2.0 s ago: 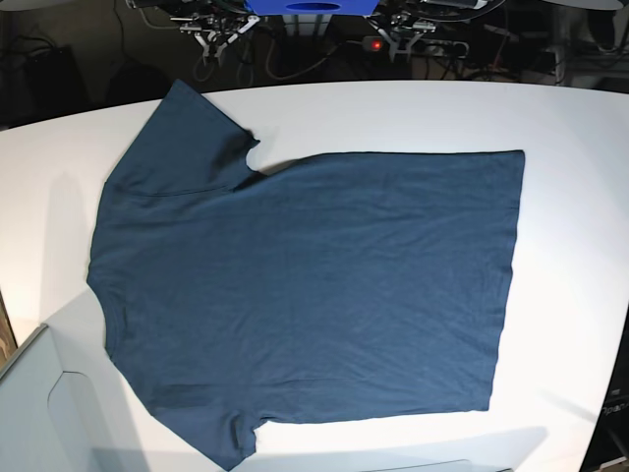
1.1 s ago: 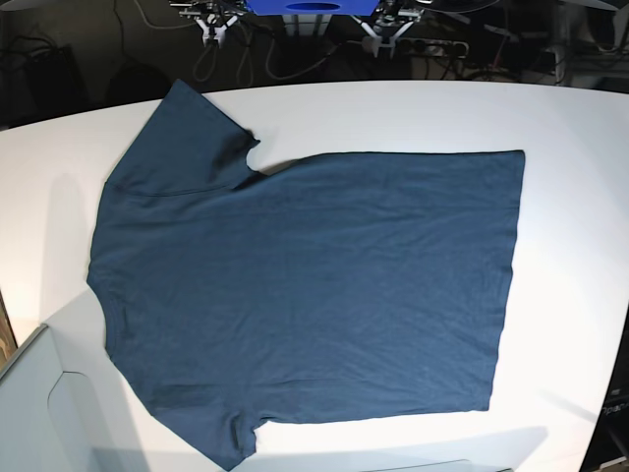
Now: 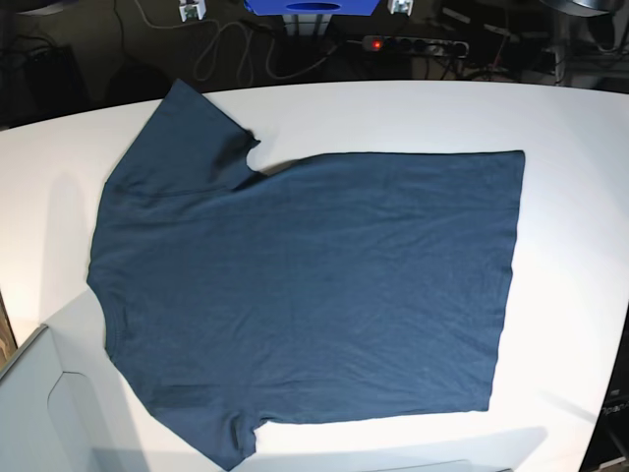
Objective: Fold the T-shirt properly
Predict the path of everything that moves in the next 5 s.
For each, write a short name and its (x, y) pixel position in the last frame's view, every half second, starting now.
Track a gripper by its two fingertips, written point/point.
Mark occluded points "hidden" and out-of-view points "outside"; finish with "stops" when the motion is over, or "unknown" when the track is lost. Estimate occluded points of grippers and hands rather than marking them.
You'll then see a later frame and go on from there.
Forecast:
robot's left gripper: outside (428, 37)/(428, 37) (508, 103)/(484, 106) (543, 148)/(522, 157) (548, 152)/(527, 162) (529, 160)/(525, 162) (529, 152)/(527, 153) (529, 152)/(527, 153) (529, 150)/(528, 151) (533, 155)/(532, 156) (540, 166)/(538, 167)
robot's right gripper: outside (173, 45)/(172, 46) (204, 87)/(173, 97) (205, 107)/(169, 119) (204, 107)/(168, 119) (204, 107)/(168, 119) (182, 137)/(146, 146) (159, 136)/(126, 142) (160, 140)/(153, 142) (121, 145)/(119, 145) (118, 171)/(116, 171)

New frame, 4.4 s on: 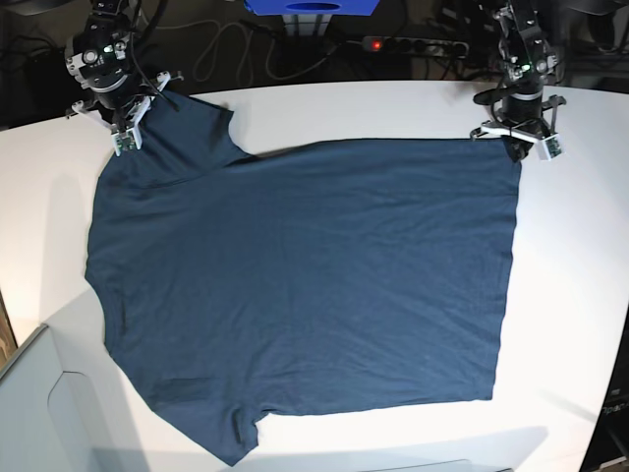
dark blue T-shirt: (293, 271) (295, 286) (296, 301) (301, 314) (305, 325) stops
robot's left gripper: (529, 151)/(527, 151) (539, 165)/(538, 165) (545, 196)/(543, 197) (545, 234)/(543, 234) (553, 263)/(552, 264) (550, 264)/(548, 265) (551, 270)/(549, 271) (545, 280)/(544, 281) (554, 278)/(537, 290) (552, 249)/(534, 261) (538, 239)/(521, 250)
robot's right gripper: (128, 134)/(127, 134) (115, 157)/(114, 158) (114, 220)/(112, 221) (120, 282)/(118, 282) (137, 323)/(135, 323) (143, 337)/(142, 338) (144, 348)/(143, 348) (135, 342)/(134, 342) (151, 336)/(120, 340) (138, 302)/(103, 309) (110, 289)/(76, 293)

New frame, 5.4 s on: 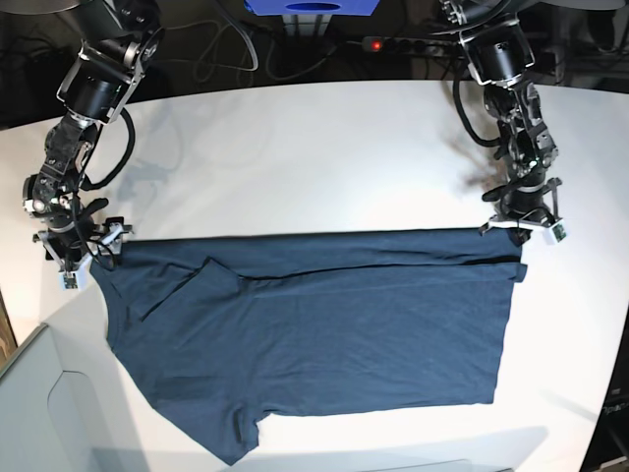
dark blue T-shirt: (304, 329) (304, 328) (307, 340) (307, 340) (305, 334) (298, 289) (292, 249) (290, 226) (290, 213) stops
robot's left gripper: (530, 239)/(529, 240) (530, 238)/(528, 239) (549, 284)/(548, 285) (560, 303)/(559, 304) (553, 271)/(552, 271) (541, 221)/(540, 221) (529, 154)/(528, 155) (523, 126)/(522, 126) (532, 110)/(531, 110) (537, 108)/(527, 113) (571, 147)/(545, 160)
robot's right gripper: (108, 269)/(77, 269) (97, 261)/(95, 261) (84, 320)/(81, 320) (79, 343)/(77, 343) (86, 319)/(84, 320) (77, 246)/(75, 247) (80, 178)/(77, 179) (71, 156)/(69, 156) (64, 147)/(62, 148) (80, 143)/(52, 150) (72, 202)/(42, 208)

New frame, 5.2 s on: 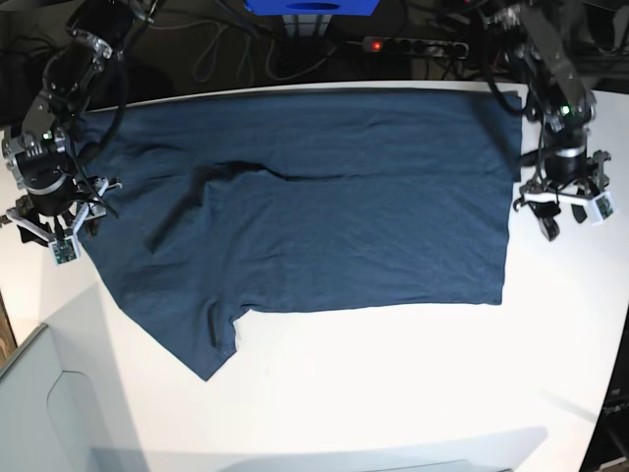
robot's left gripper: (588, 215)/(563, 231) (538, 294)/(513, 305) (521, 300)/(496, 309) (510, 303)/(508, 304) (510, 301)/(508, 301) (510, 296)/(509, 296) (510, 295)/(508, 296) (510, 293)/(508, 293) (508, 292)/(506, 292) (523, 292)/(521, 293) (518, 292)/(517, 292)
robot's right gripper: (80, 241)/(49, 248) (83, 250)/(52, 257) (84, 241)/(54, 248) (87, 309)/(57, 313) (136, 356)/(112, 353) (155, 333)/(130, 335) (157, 325)/(133, 327) (142, 328)/(141, 329) (111, 333)/(110, 333) (113, 335)/(108, 336) (159, 344)/(124, 345)

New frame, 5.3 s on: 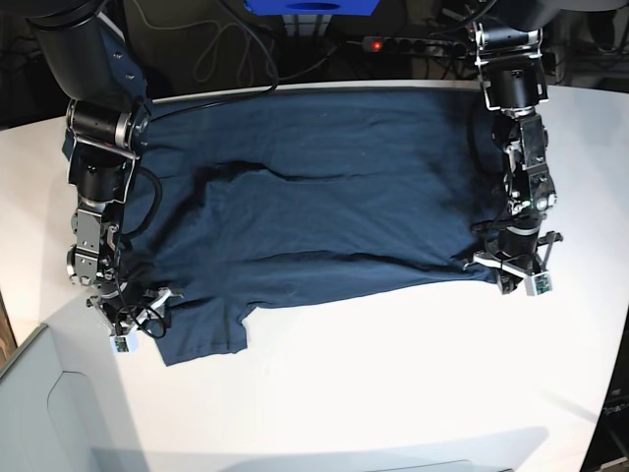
dark blue T-shirt: (289, 206) (289, 206) (292, 189) (292, 181) (291, 174) (290, 168) (290, 165) stops
robot's left gripper: (518, 292)/(517, 292) (519, 292)/(518, 292) (523, 291)/(522, 291) (551, 254)/(550, 255) (542, 231)/(541, 232) (531, 202)/(530, 203) (529, 200)/(528, 200) stops
robot's right gripper: (158, 330)/(136, 331) (128, 339)/(127, 339) (106, 299)/(104, 300) (104, 263)/(103, 263) (111, 236)/(110, 237) (114, 227)/(112, 227) (100, 223)/(99, 224) (95, 210)/(94, 210) (99, 202)/(98, 202) (106, 187)/(105, 188) (114, 178)/(112, 178)

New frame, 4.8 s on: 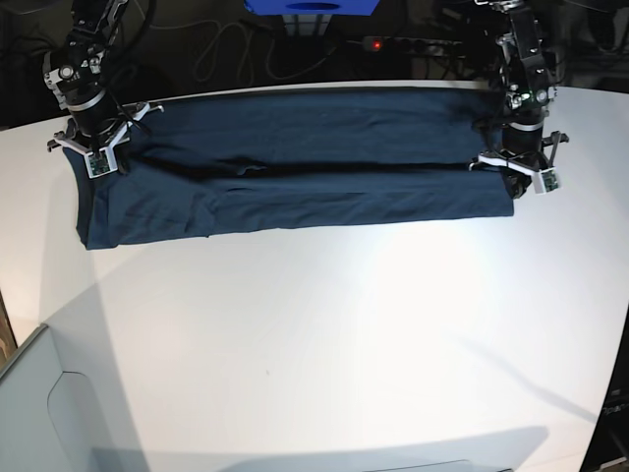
robot's left gripper: (529, 197)/(527, 198) (529, 195)/(527, 196) (538, 192)/(520, 199) (555, 188)/(537, 196) (555, 188)/(537, 196) (554, 188)/(537, 196) (555, 191)/(537, 199) stops
robot's right gripper: (114, 179)/(113, 179) (111, 171)/(109, 171) (117, 201)/(78, 211) (118, 220)/(89, 228) (122, 218)/(99, 224) (103, 226)/(102, 226) (117, 235)/(100, 240) (126, 217)/(96, 225) (112, 221)/(111, 221) (107, 220)/(106, 221) (114, 178)/(113, 178)

